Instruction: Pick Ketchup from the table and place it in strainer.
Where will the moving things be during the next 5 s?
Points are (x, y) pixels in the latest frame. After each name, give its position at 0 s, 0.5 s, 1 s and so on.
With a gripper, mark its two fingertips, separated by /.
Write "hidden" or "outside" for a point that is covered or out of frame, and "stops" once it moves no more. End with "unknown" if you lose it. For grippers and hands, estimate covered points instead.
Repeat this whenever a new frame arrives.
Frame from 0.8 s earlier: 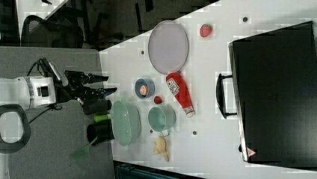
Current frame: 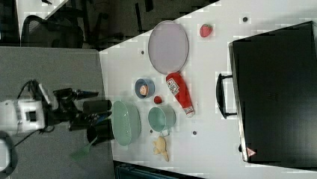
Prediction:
red ketchup bottle: (180, 93) (180, 93) (180, 93) (180, 93) (180, 92) (181, 90) (177, 92) (173, 94) (139, 97) (115, 103) (111, 116)
robot gripper: (98, 93)/(111, 113) (130, 91)/(144, 101) (149, 91)/(159, 99) (167, 91)/(175, 96) (179, 92)/(185, 95) (183, 93)/(189, 95) (178, 95)/(184, 97) (172, 98)/(177, 99) (136, 101)/(141, 103) (111, 108)/(115, 109) (107, 121)/(112, 122)

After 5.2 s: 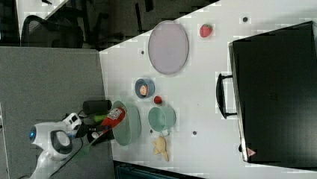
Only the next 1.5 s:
red ketchup bottle: (110, 121) (115, 125) (119, 128) (124, 131)
robot gripper: (106, 126)/(110, 128) (104, 118)/(110, 123) (101, 111)/(110, 118) (99, 104)/(109, 114)

